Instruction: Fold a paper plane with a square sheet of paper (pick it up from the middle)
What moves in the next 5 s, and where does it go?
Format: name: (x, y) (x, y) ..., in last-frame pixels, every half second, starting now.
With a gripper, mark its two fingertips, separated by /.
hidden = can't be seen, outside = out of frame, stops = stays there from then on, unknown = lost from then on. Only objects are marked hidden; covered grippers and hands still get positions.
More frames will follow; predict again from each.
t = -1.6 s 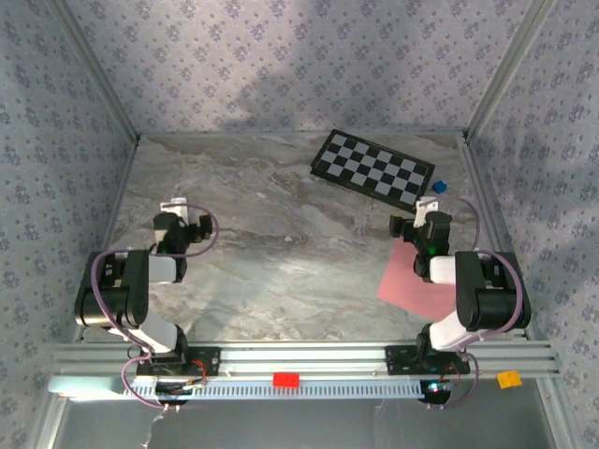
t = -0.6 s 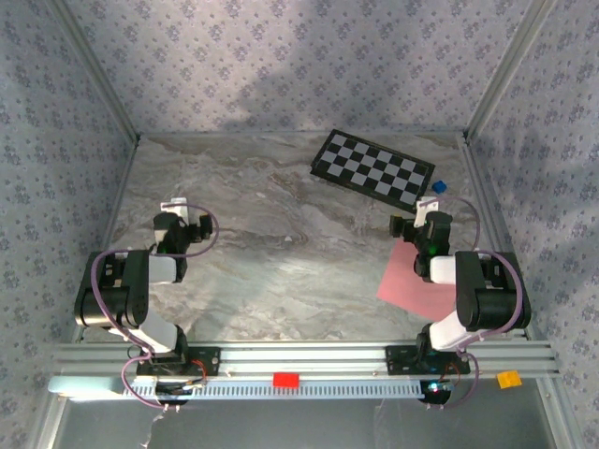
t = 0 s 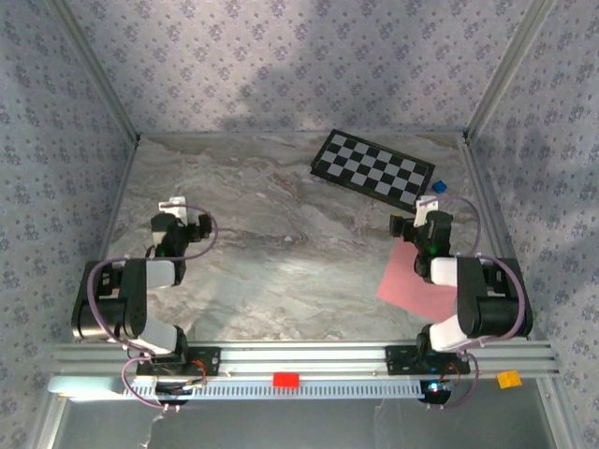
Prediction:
pink square paper sheet: (422, 281) (422, 281) (422, 281) (419, 279) (395, 270) (338, 266) (291, 267) stops
robot's left gripper: (170, 215)/(202, 213) (149, 213)/(179, 197) (213, 247)/(235, 232) (224, 259)/(247, 246) (221, 264)/(246, 250) (217, 266)/(242, 252) (214, 270)/(240, 255) (233, 263)/(260, 253) (268, 255)/(296, 254) (270, 261)/(299, 262) (271, 265)/(300, 267)
robot's right gripper: (398, 215)/(428, 215) (415, 199)/(446, 210) (416, 243)/(436, 266) (404, 259)/(423, 280) (378, 255)/(400, 271) (316, 255)/(339, 268) (270, 254)/(290, 268) (297, 238)/(318, 254) (338, 242)/(361, 259) (343, 246)/(368, 261) (340, 249)/(366, 265)

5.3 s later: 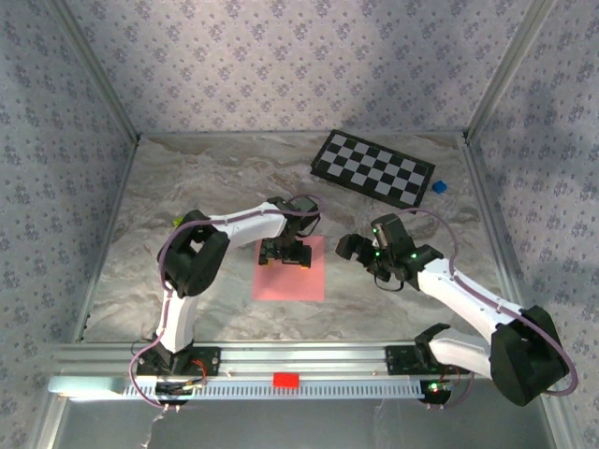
pink square paper sheet: (289, 268) (291, 268) (291, 268) (305, 254) (327, 258) (325, 264) (322, 269) (314, 270) (307, 271) (305, 272) (303, 273)
robot's left gripper: (272, 266)/(300, 268) (274, 266)/(300, 267) (282, 266)/(295, 267) (300, 254)/(309, 253) (317, 259)/(325, 255) (314, 265)/(323, 261) (305, 270)/(316, 266) (291, 268)/(307, 263) (283, 272)/(298, 269) stops
robot's right gripper: (341, 250)/(366, 265) (341, 250)/(367, 266) (345, 250)/(371, 266) (358, 245)/(384, 263) (356, 236)/(380, 252) (348, 244)/(370, 257) (346, 248)/(368, 261) (344, 250)/(366, 263) stops

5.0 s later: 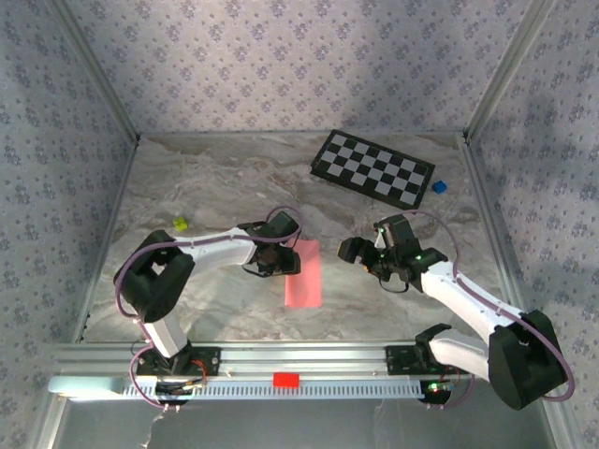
robot's right gripper: (341, 253)/(364, 266) (340, 254)/(364, 267) (341, 254)/(364, 266) (340, 254)/(364, 266) (340, 254)/(362, 266) (336, 262)/(353, 270) (335, 266)/(349, 272) (332, 268)/(339, 270) (320, 269)/(321, 269) (308, 271)/(308, 271) (312, 269)/(312, 269)

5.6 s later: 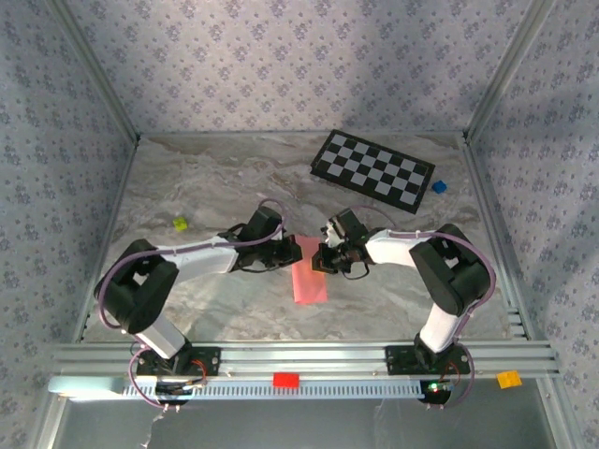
robot's left gripper: (302, 257)/(302, 257) (300, 266)/(300, 266) (295, 270)/(295, 270) (299, 272)/(299, 272) (296, 276)/(296, 276) (297, 285)/(297, 285) (298, 284)/(298, 284) (296, 291)/(296, 291) (296, 290)/(296, 290) (296, 298)/(296, 298) (290, 305)/(290, 305)

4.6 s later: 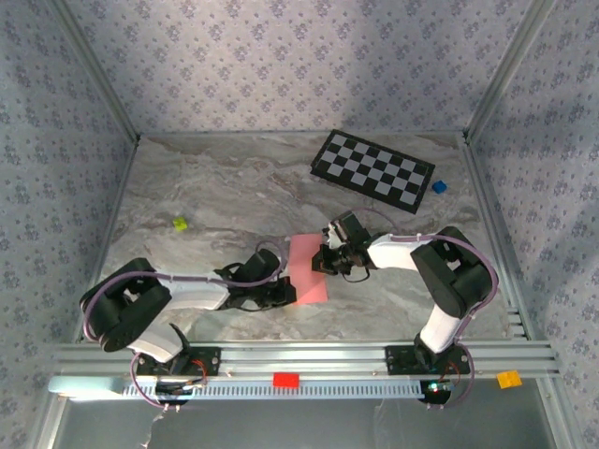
robot's left gripper: (296, 299)/(296, 299) (287, 306)/(287, 306) (291, 262)/(291, 262) (300, 262)/(300, 262) (298, 262)/(298, 262) (297, 256)/(297, 256) (298, 246)/(299, 245) (298, 247)/(299, 247) (298, 243)/(299, 243) (295, 243)/(295, 243) (289, 232)/(289, 232)

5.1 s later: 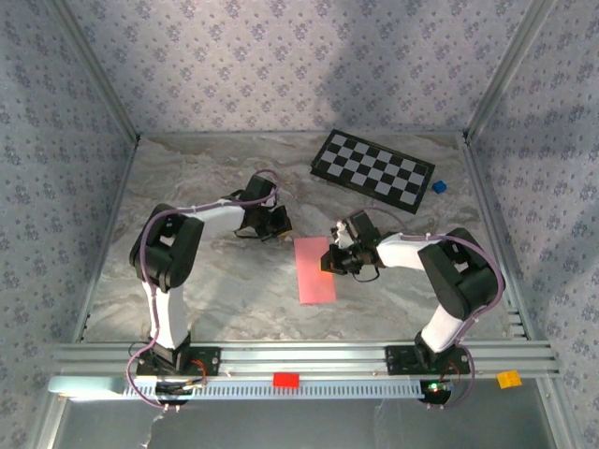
robot's left gripper: (290, 230)/(290, 230) (311, 269)/(312, 268) (306, 293)/(308, 292) (301, 303)/(303, 302) (304, 284)/(306, 283) (305, 300)/(307, 299) (301, 303)/(302, 303) (295, 266)/(296, 266) (294, 270)/(295, 270) (294, 261)/(296, 261) (294, 254)/(295, 254)

